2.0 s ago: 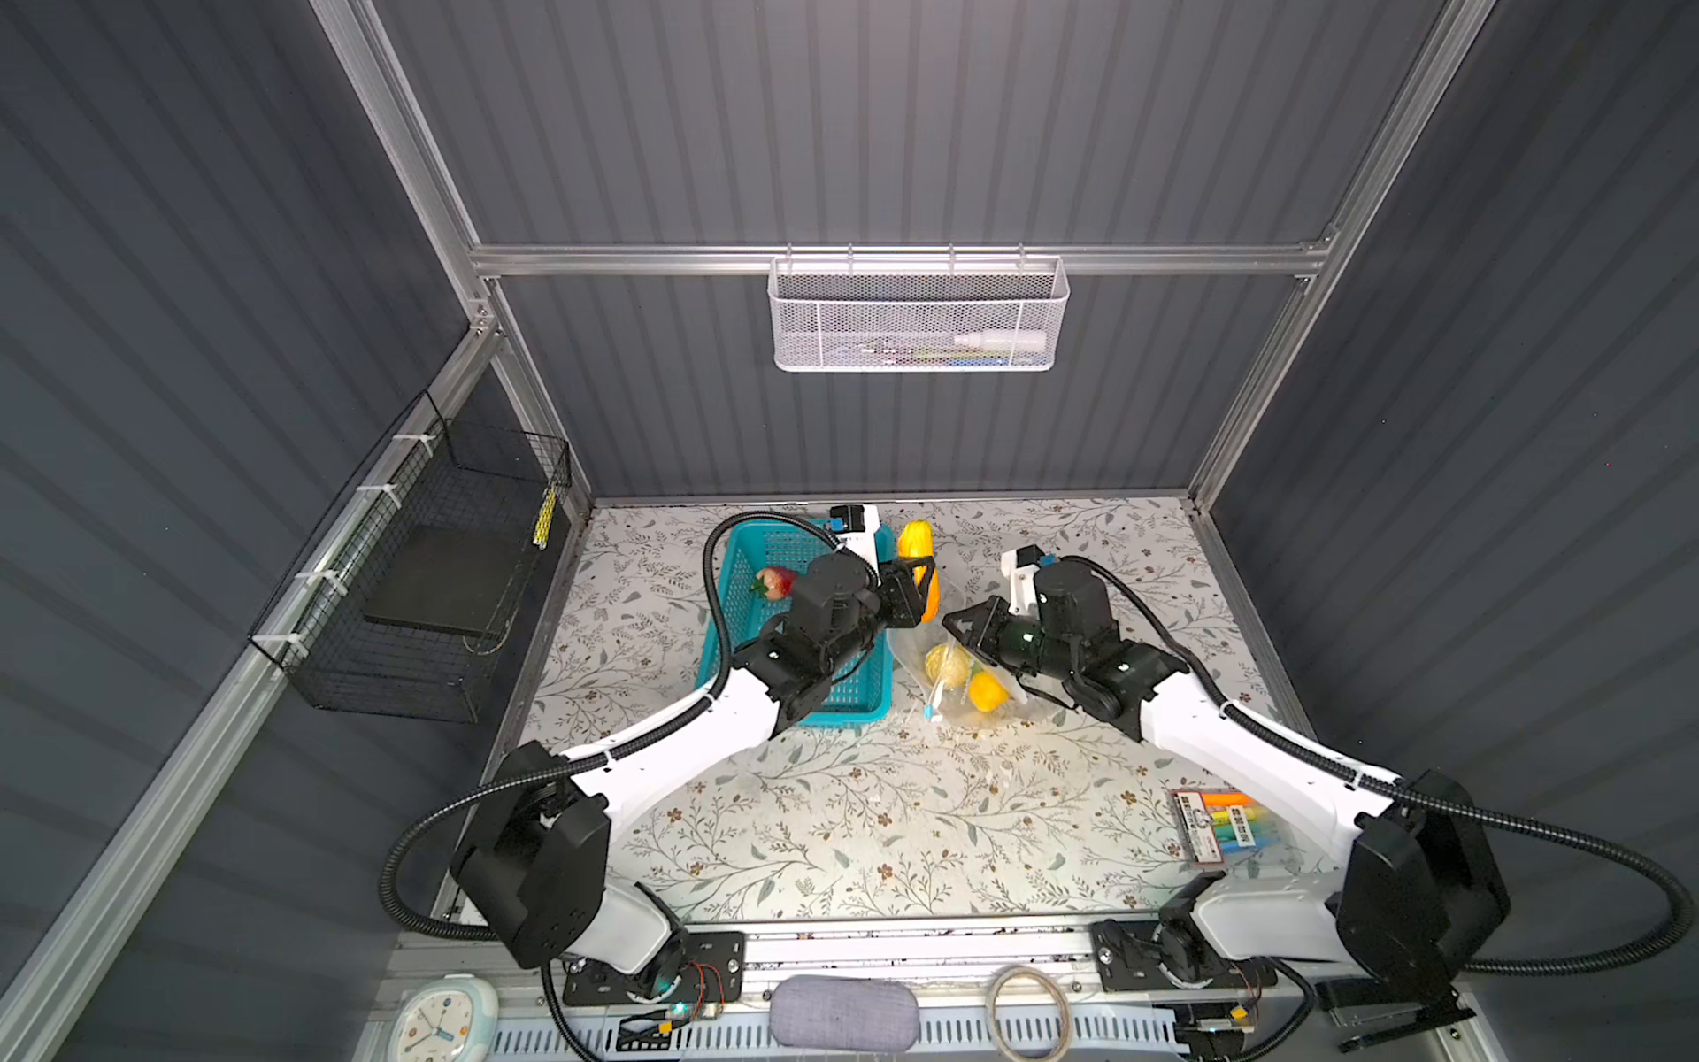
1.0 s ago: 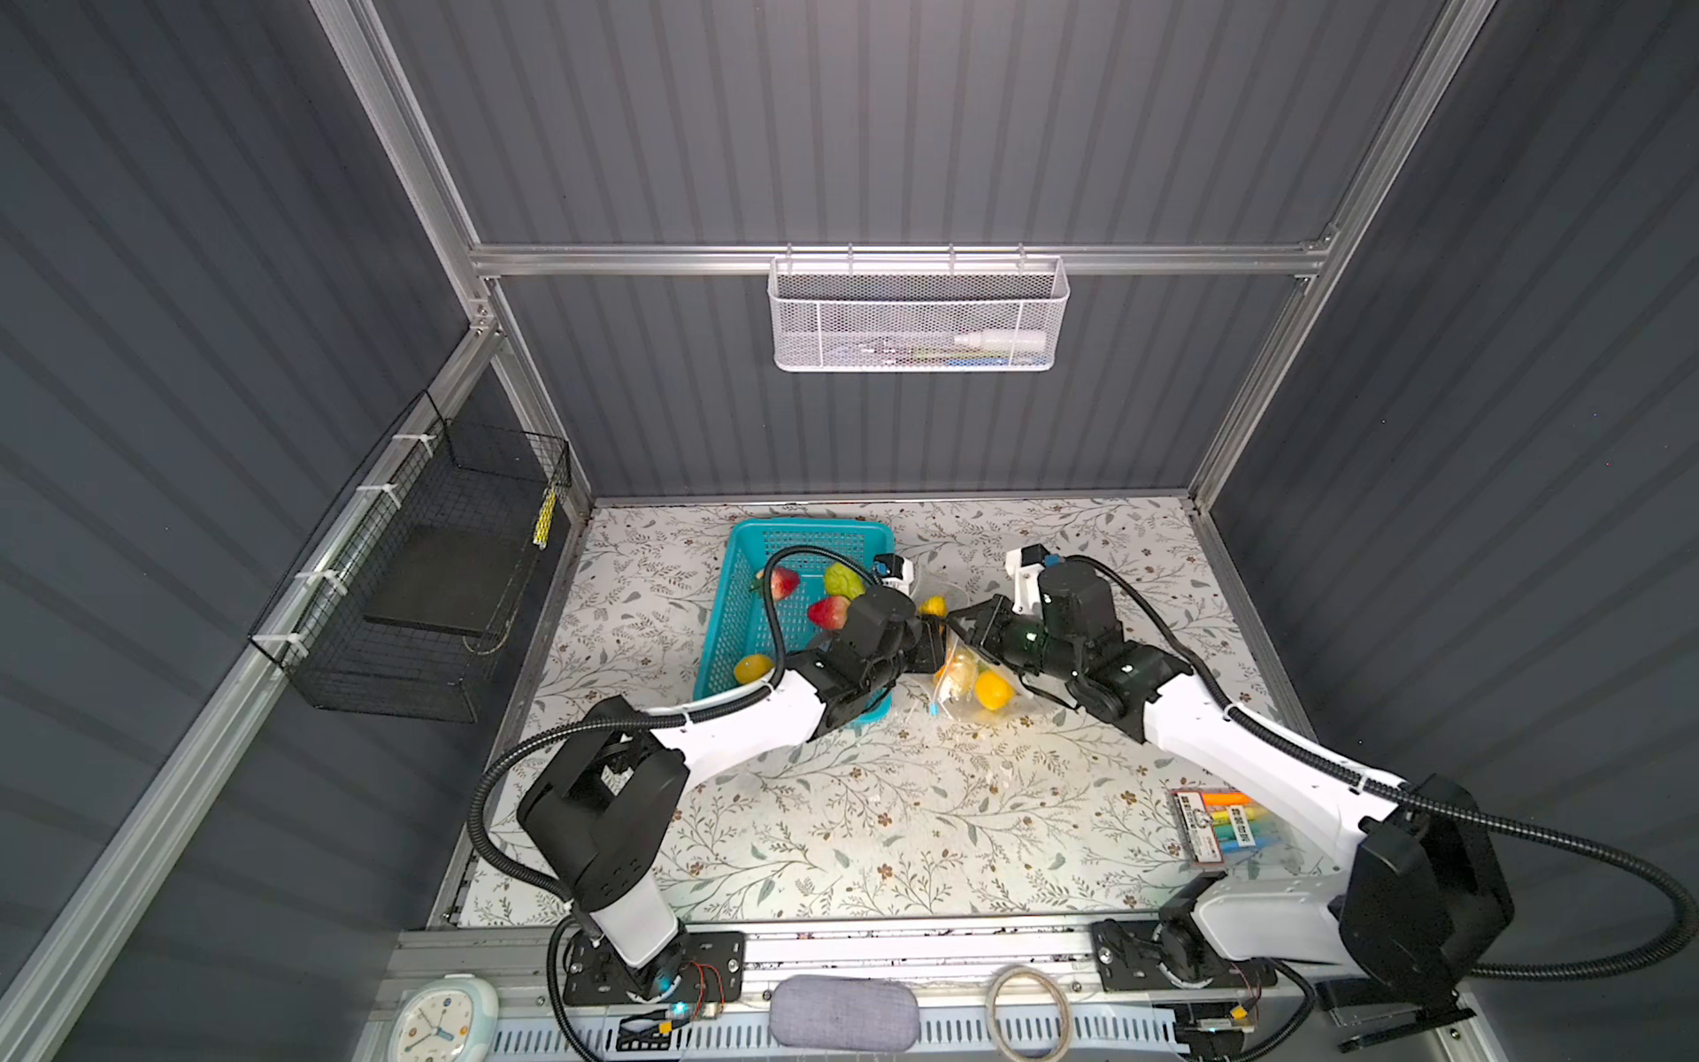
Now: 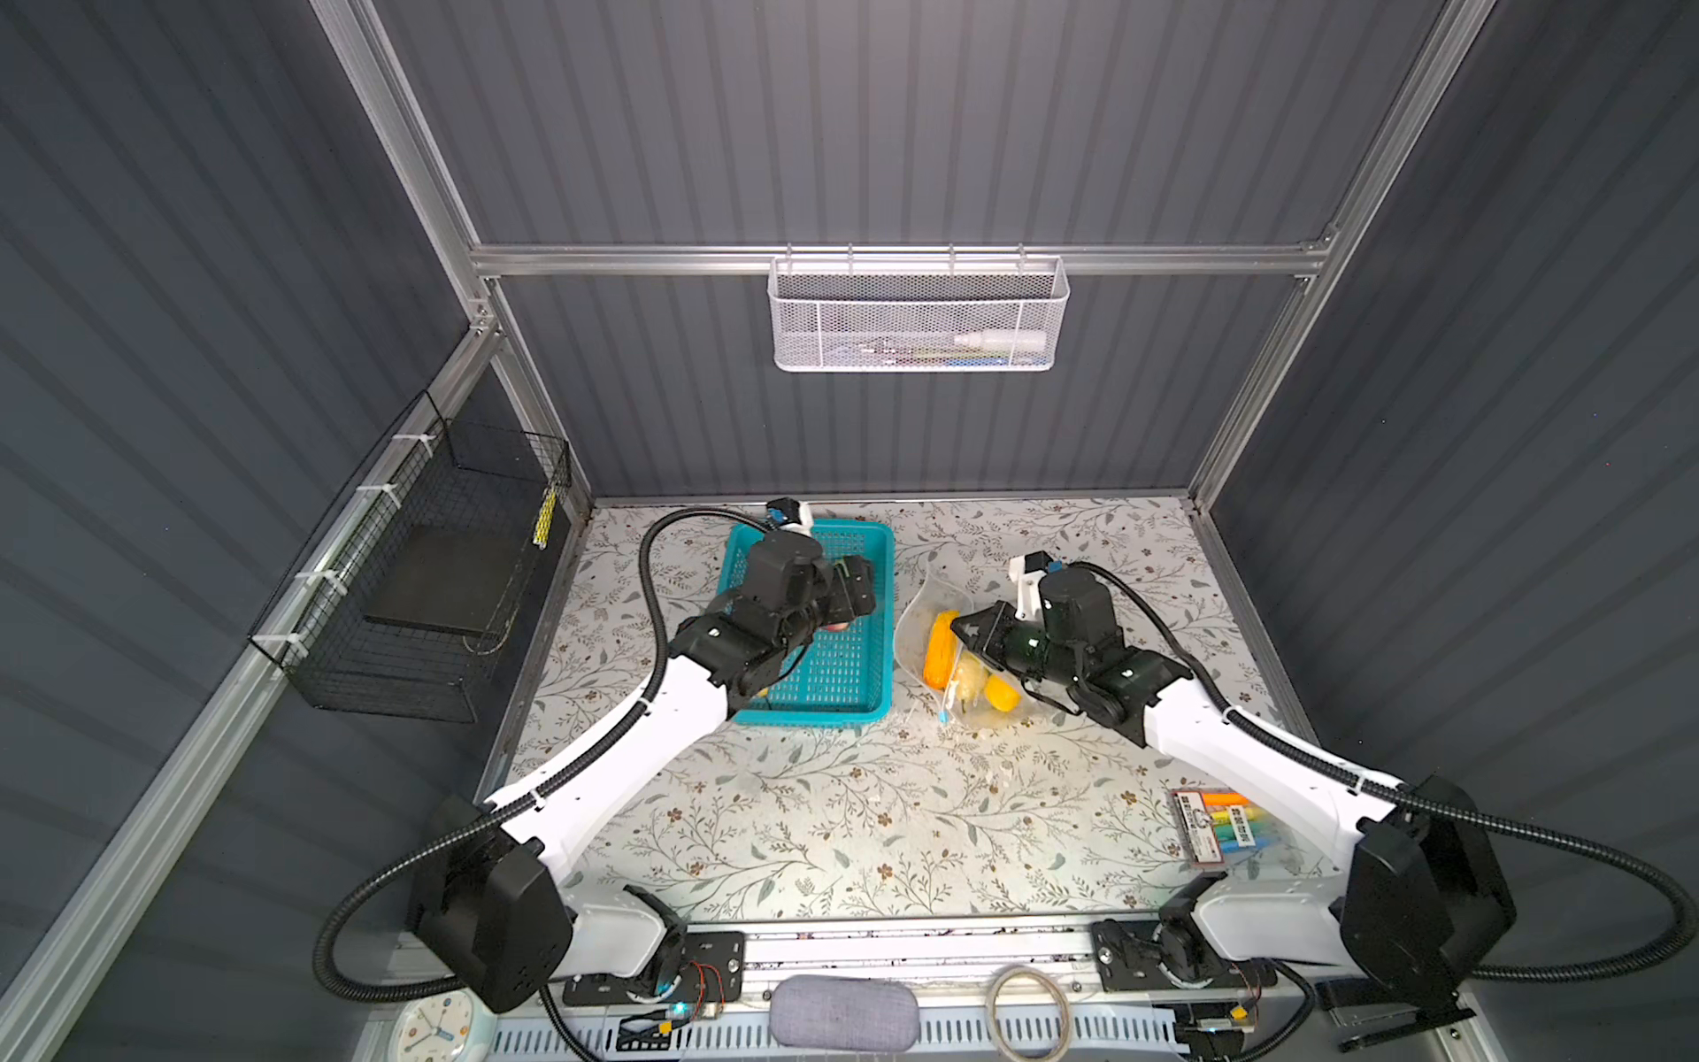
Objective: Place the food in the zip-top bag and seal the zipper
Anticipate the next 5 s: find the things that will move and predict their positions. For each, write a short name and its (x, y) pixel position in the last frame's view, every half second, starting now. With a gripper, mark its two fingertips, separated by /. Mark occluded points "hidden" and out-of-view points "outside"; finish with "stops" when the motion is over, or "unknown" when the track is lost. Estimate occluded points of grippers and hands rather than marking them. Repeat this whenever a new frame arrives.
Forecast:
yellow lemon: hidden (757, 677) hidden hidden hidden hidden (841, 612) (915, 605) (941, 616) (958, 651) (970, 685)
robot's left gripper: (815, 580)/(873, 569) (748, 628)/(813, 612) (735, 668)/(795, 650) (747, 677)/(803, 662) (760, 672)/(795, 665) (771, 662)/(802, 655) (825, 614)/(856, 606) (910, 593)/(937, 585) (938, 615)/(966, 609) (930, 639)/(964, 632) (915, 634)/(964, 627)

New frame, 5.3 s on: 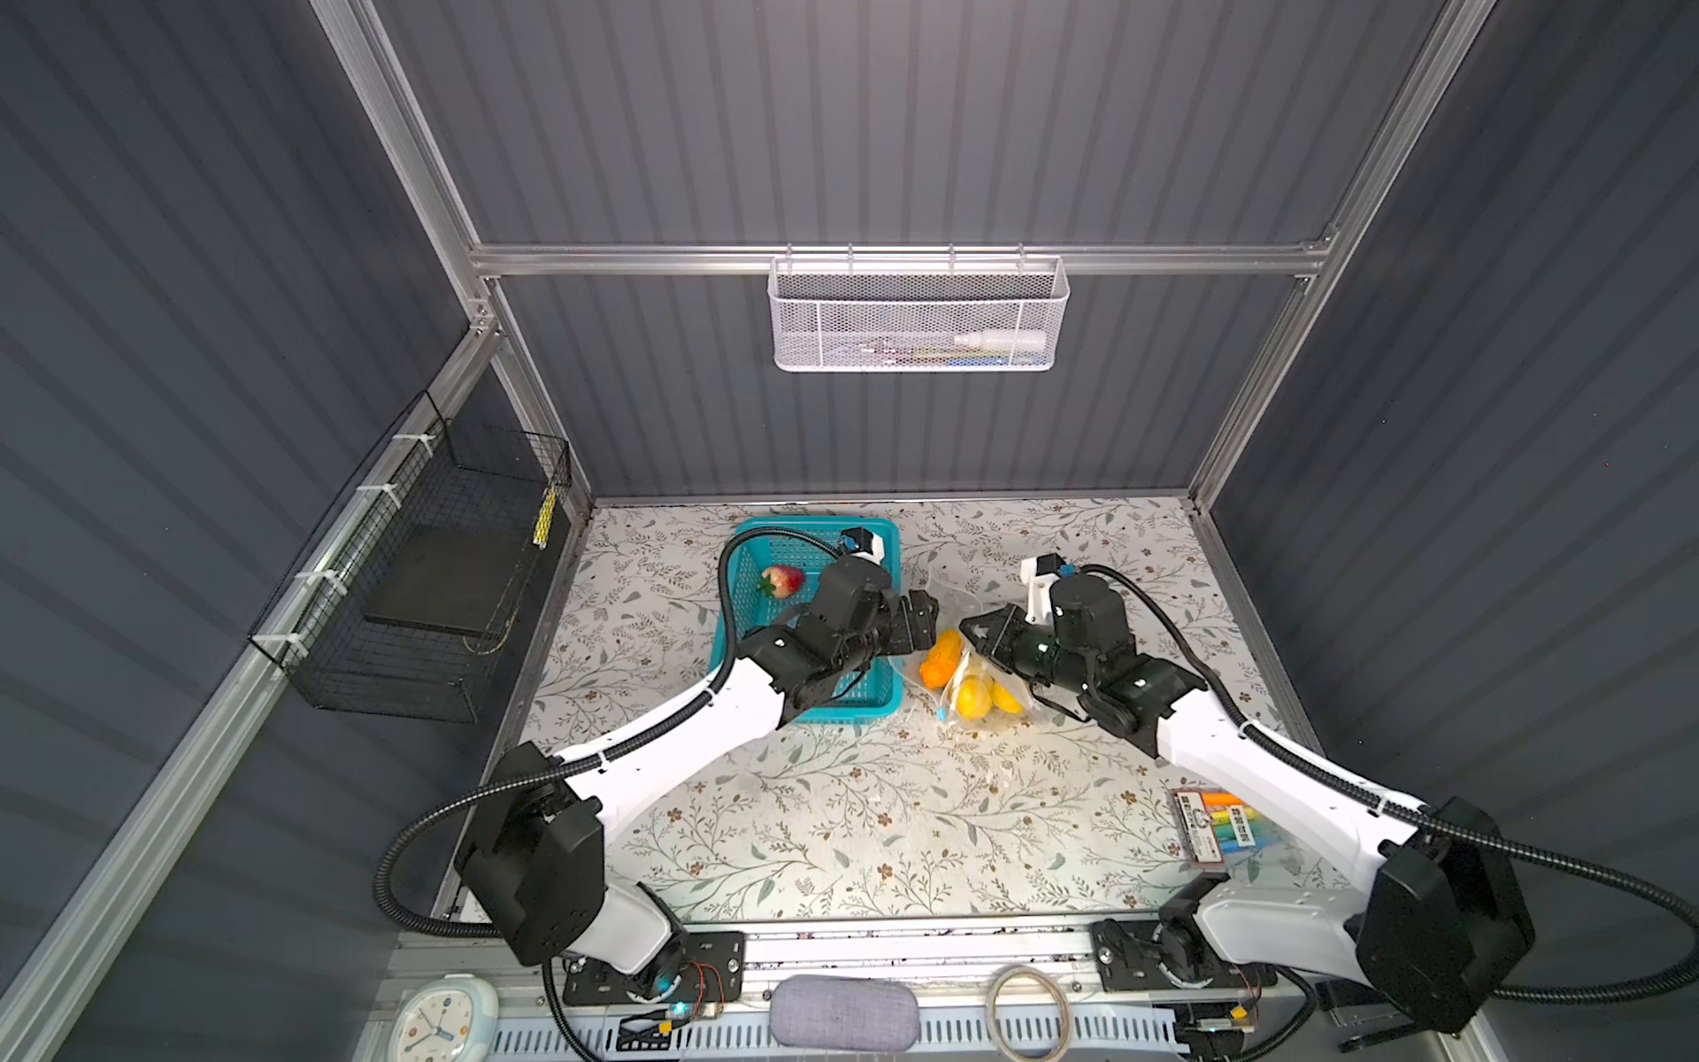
clear zip-top bag: (966, 664) (966, 662) (979, 640) (1005, 629) (1025, 632) (993, 635) stops
long orange-yellow fruit: (942, 658) (942, 658) (958, 641) (993, 638) (1021, 651) (980, 653) stops
yellow lemon: (972, 698) (973, 700) (982, 691) (1013, 706) (1043, 734) (1007, 727) stops
pale yellow potato: (974, 685) (974, 685) (977, 671) (997, 676) (1016, 698) (977, 698) stops
small golden-yellow fruit: (1003, 698) (1003, 698) (1010, 687) (1035, 687) (1060, 698) (1033, 698) stops
robot's left gripper: (881, 613)/(937, 608) (874, 634)/(907, 630) (915, 637)/(916, 637) (969, 527)/(970, 527) (951, 543)/(951, 543) (866, 553)/(925, 547) (798, 543)/(852, 546) (823, 575)/(863, 581) (829, 604)/(864, 608) (845, 618)/(881, 625) (845, 625)/(883, 636)
robot's right gripper: (961, 620)/(961, 620) (962, 622)/(962, 622) (972, 627)/(972, 627) (1080, 563)/(1080, 563) (1081, 569)/(1081, 569) (1024, 588)/(1024, 588) (1026, 588)/(1026, 588) (1028, 601)/(1028, 601) stops

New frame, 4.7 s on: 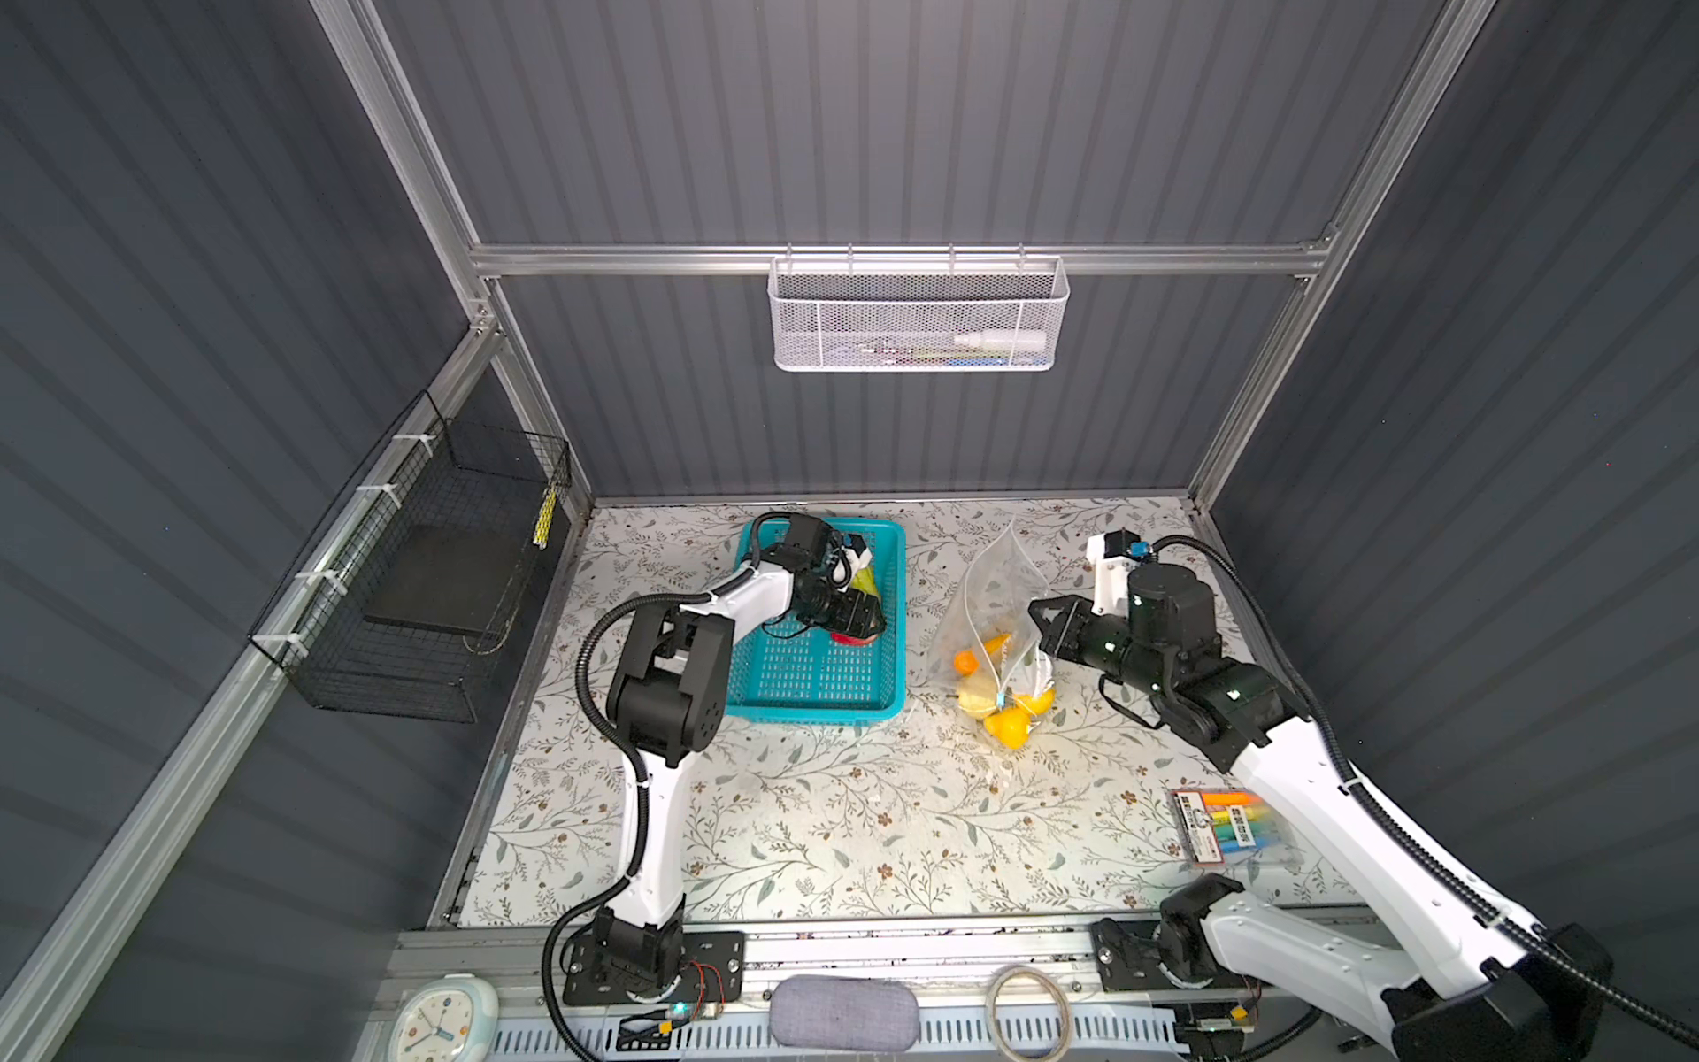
red peach: (849, 627) (846, 630) (841, 630) (850, 587) (893, 527) (974, 548) (983, 577) (969, 601) (952, 629) (953, 643) (974, 652)
robot's left gripper: (848, 619)/(885, 628) (846, 626)/(881, 636) (847, 626)/(875, 635) (841, 587)/(873, 593) (876, 507)/(908, 507) (980, 537)/(1005, 533) (976, 566)/(1002, 559) (955, 600)/(985, 593) (935, 617)/(976, 609) (927, 599)/(987, 590) (919, 574)/(981, 570)
robot's right gripper: (1030, 603)/(1030, 603) (1030, 604)/(1030, 604) (1030, 604)/(1030, 604) (1030, 602)/(1030, 602) (1023, 599)/(1023, 599) (999, 597)/(999, 597) (1002, 594)/(1002, 594) (991, 594)/(991, 594) (974, 598)/(974, 598) (983, 586)/(983, 586) (989, 588)/(989, 588)

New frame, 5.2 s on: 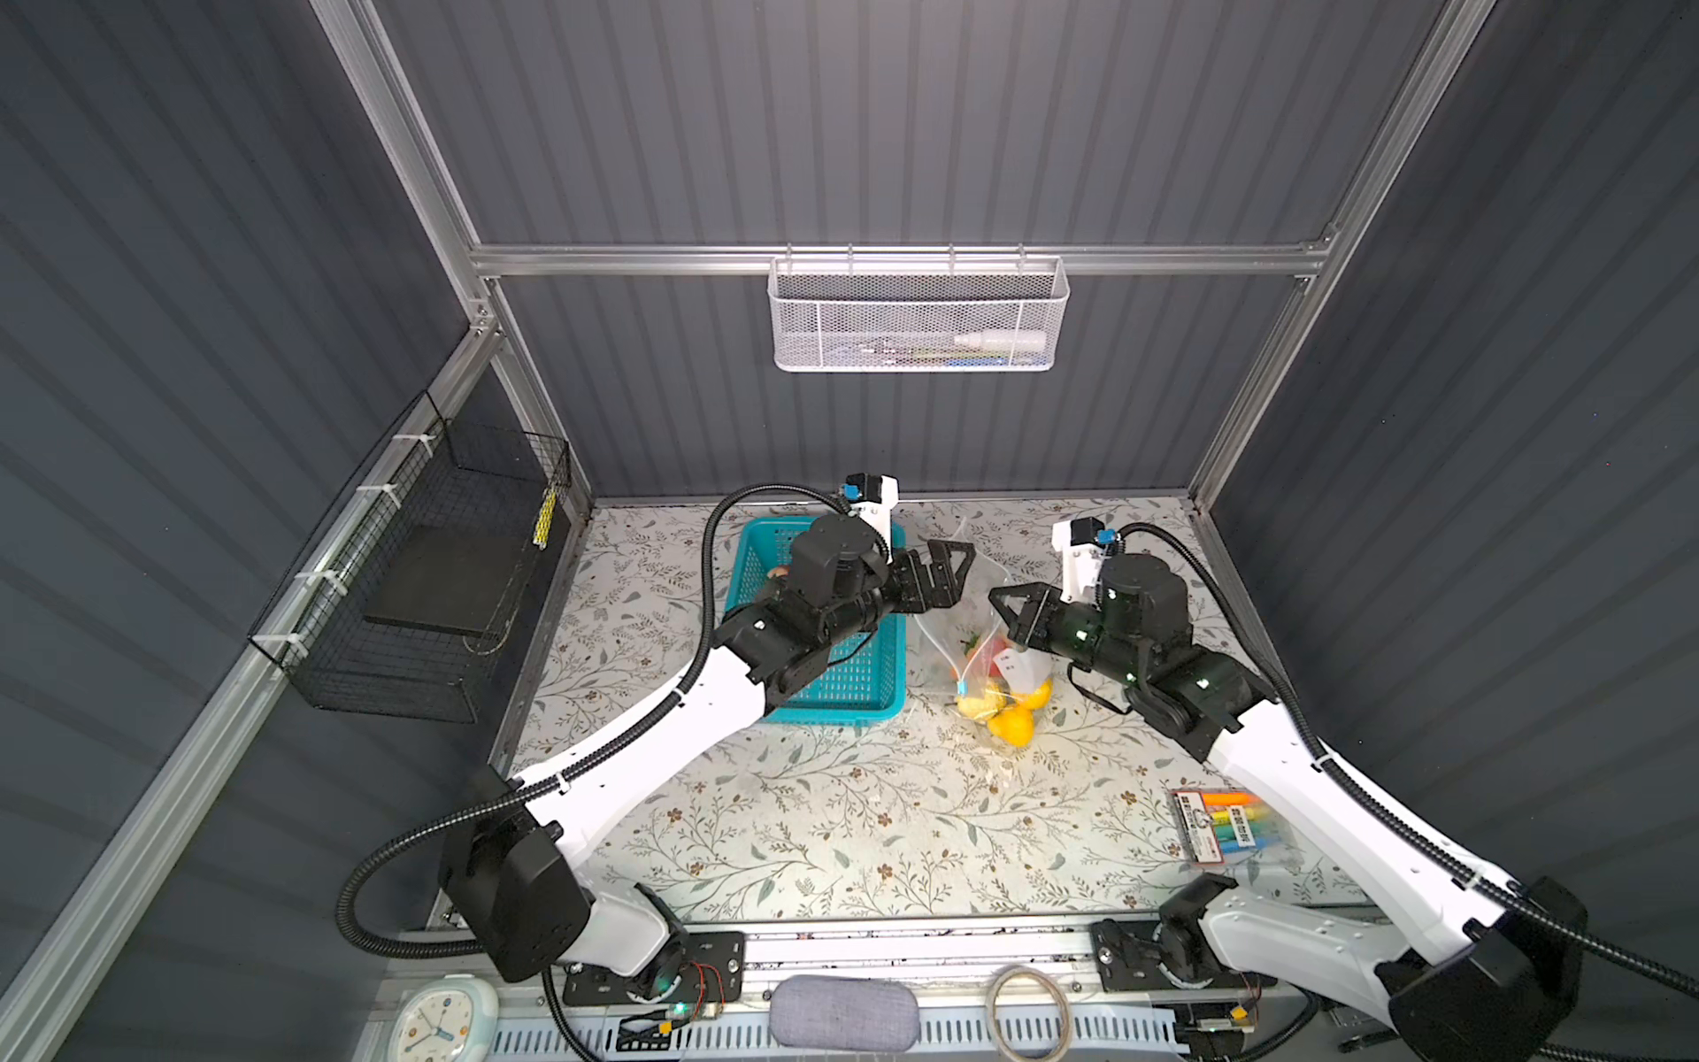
green pear: hidden hidden hidden (857, 581) (857, 583) (854, 587) (875, 564) (916, 537) (956, 565) (961, 588) (951, 627)
robot's left gripper: (906, 553)/(968, 549) (810, 534)/(876, 525) (801, 577)/(859, 567) (815, 565)/(867, 554) (825, 582)/(872, 574) (832, 584)/(866, 579) (830, 532)/(866, 526) (908, 527)/(947, 532) (949, 548)/(988, 563) (943, 576)/(981, 592) (929, 585)/(977, 605)

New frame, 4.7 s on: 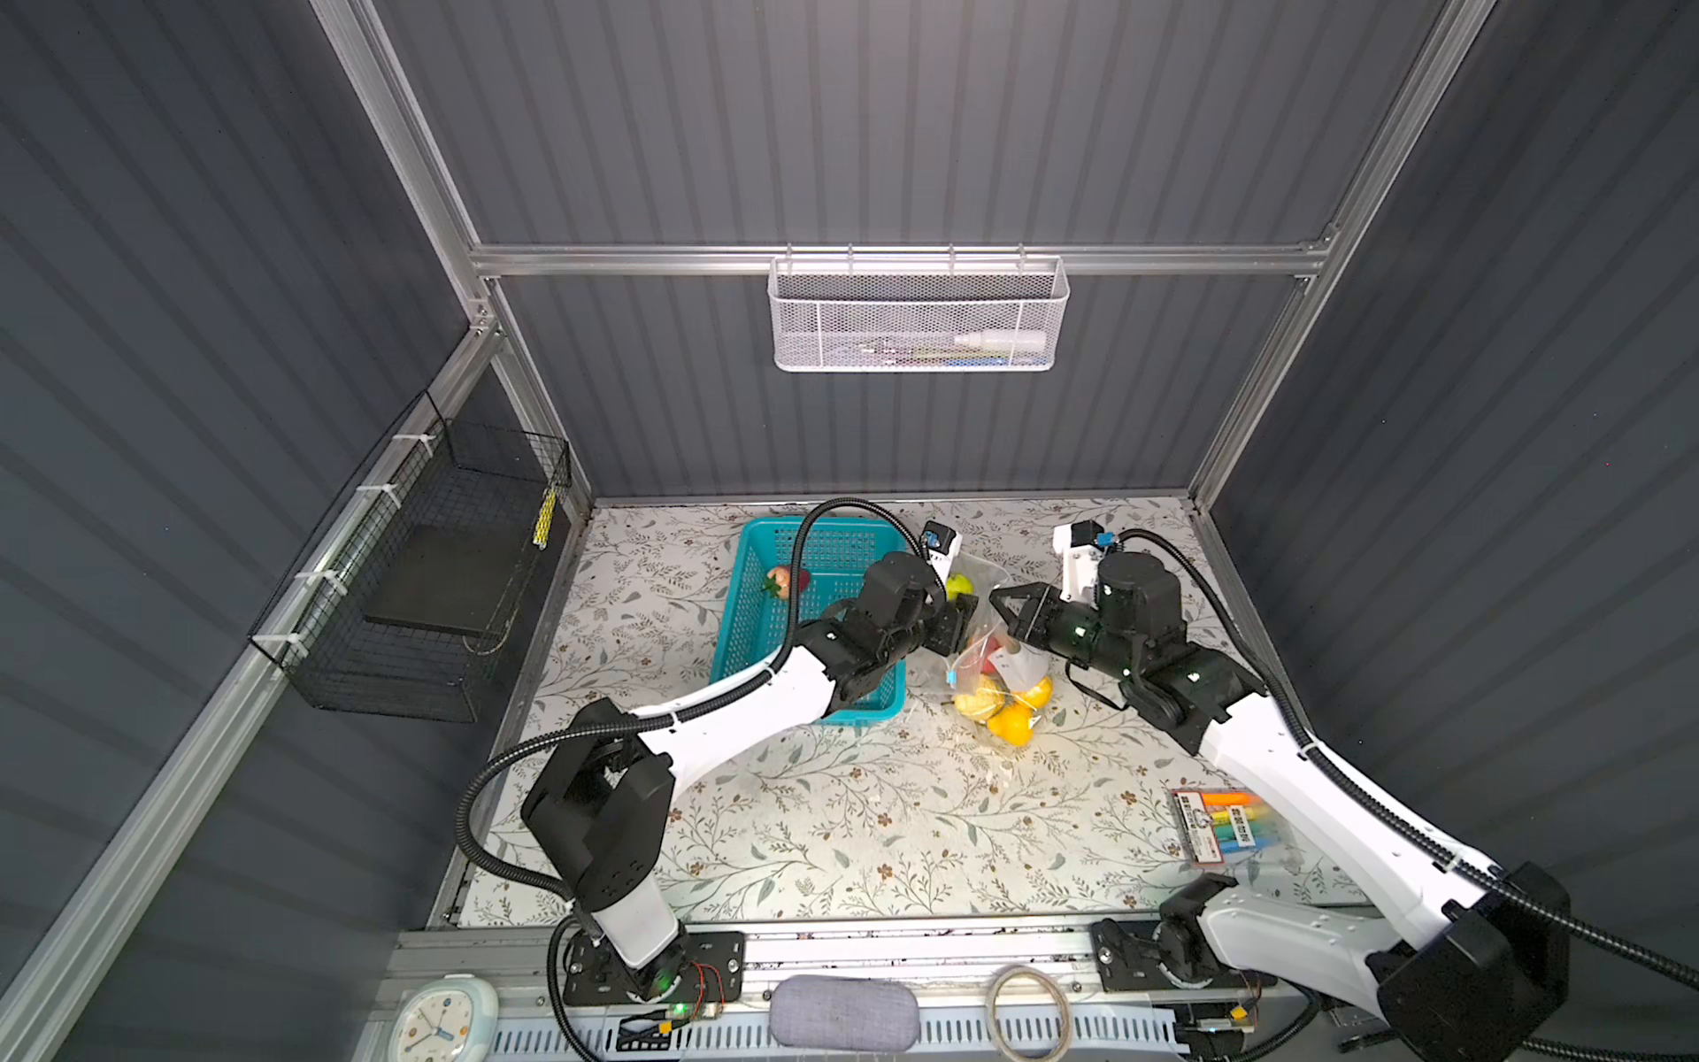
green pear: (956, 600) (948, 645) (948, 657) stops
red strawberry: (789, 581) (789, 581) hidden hidden (789, 581) (785, 583) (771, 596) (763, 608) stops
robot's left gripper: (936, 586)/(975, 603) (925, 583)/(977, 605) (918, 548)/(983, 569) (813, 502)/(882, 511) (781, 511)/(834, 523) (781, 551)/(829, 567) (772, 570)/(820, 586) (755, 587)/(809, 594) (778, 594)/(833, 598) (789, 578)/(846, 586) (749, 591)/(797, 606)

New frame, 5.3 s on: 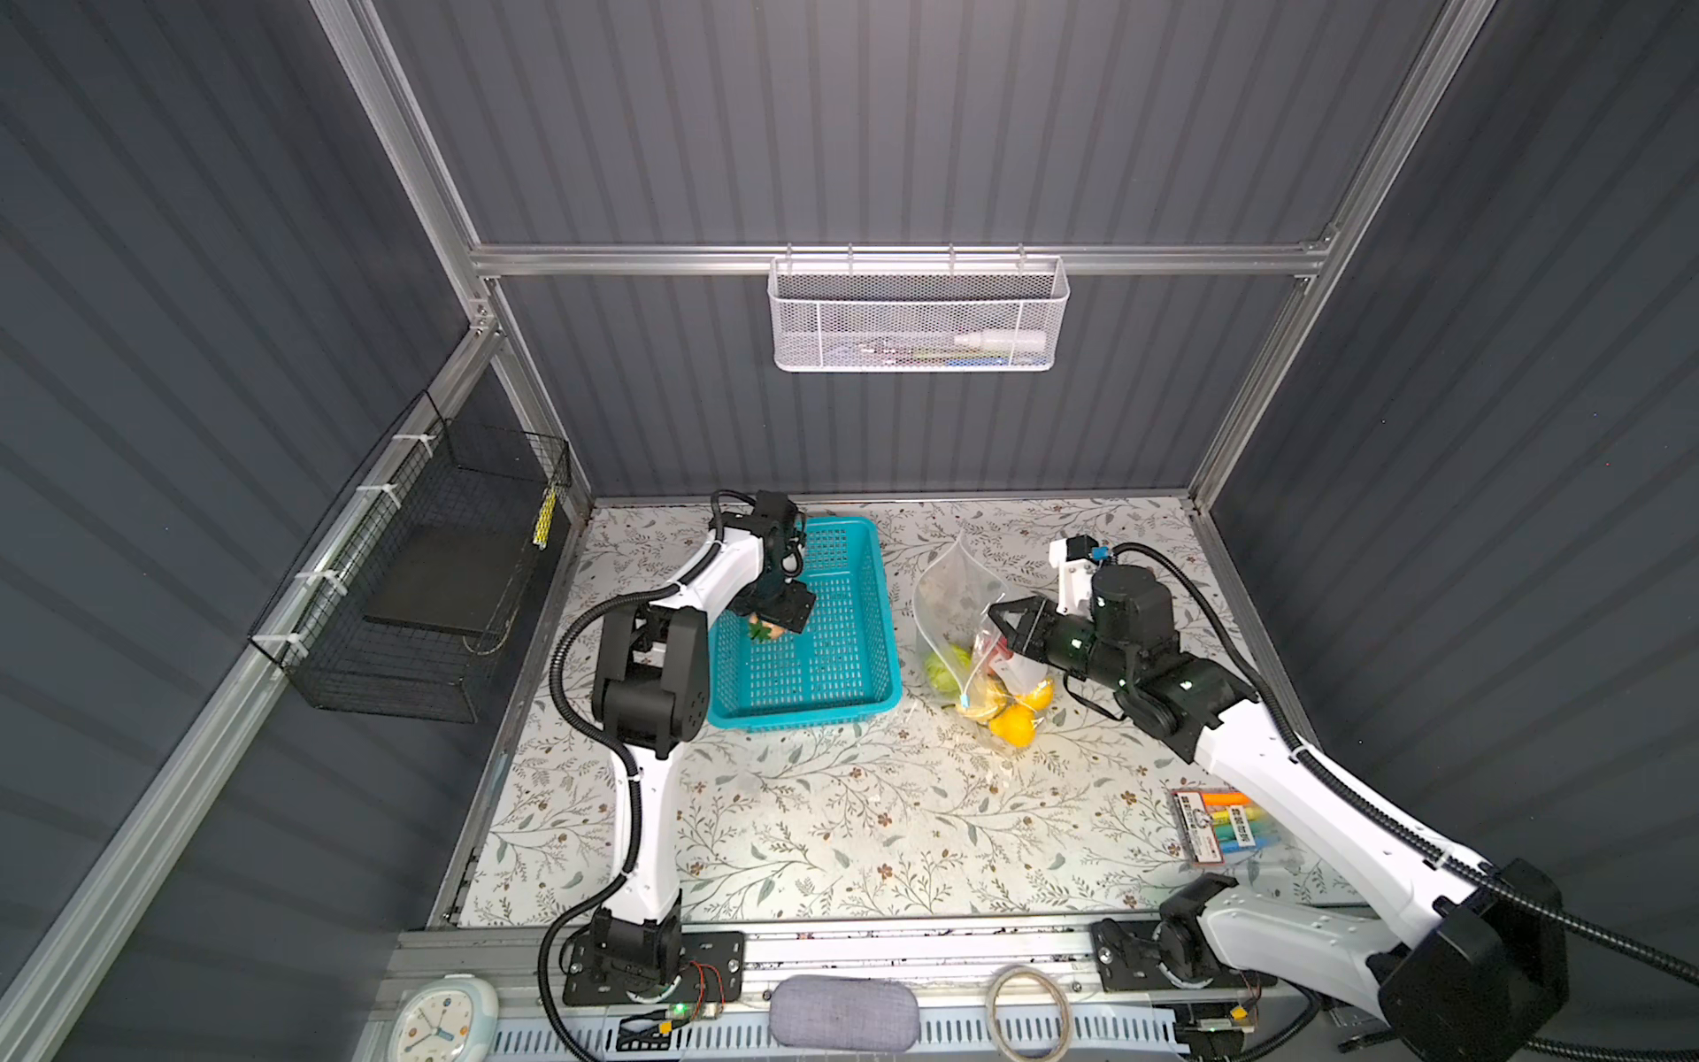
red strawberry: (767, 619) (767, 621) (770, 621) hidden (884, 522) (966, 582) (970, 597) (974, 609) (972, 634) stops
robot's left gripper: (750, 611)/(796, 627) (750, 616)/(791, 630) (758, 624)/(791, 634) (791, 552)/(827, 562) (873, 526)/(907, 534) (960, 590)/(994, 605) (951, 610)/(989, 620) (948, 613)/(989, 625) (942, 604)/(1007, 620) (956, 561)/(1023, 590) (917, 618)/(980, 650)
robot's right gripper: (991, 606)/(991, 606) (991, 606)/(991, 606) (999, 606)/(999, 606) (992, 607)/(992, 607) (987, 609)/(987, 609) (984, 597)/(984, 597) (988, 594)/(988, 594) (992, 596)/(992, 596) (1005, 586)/(1005, 586) (1009, 582)/(1009, 582) (1020, 574)/(1020, 574)

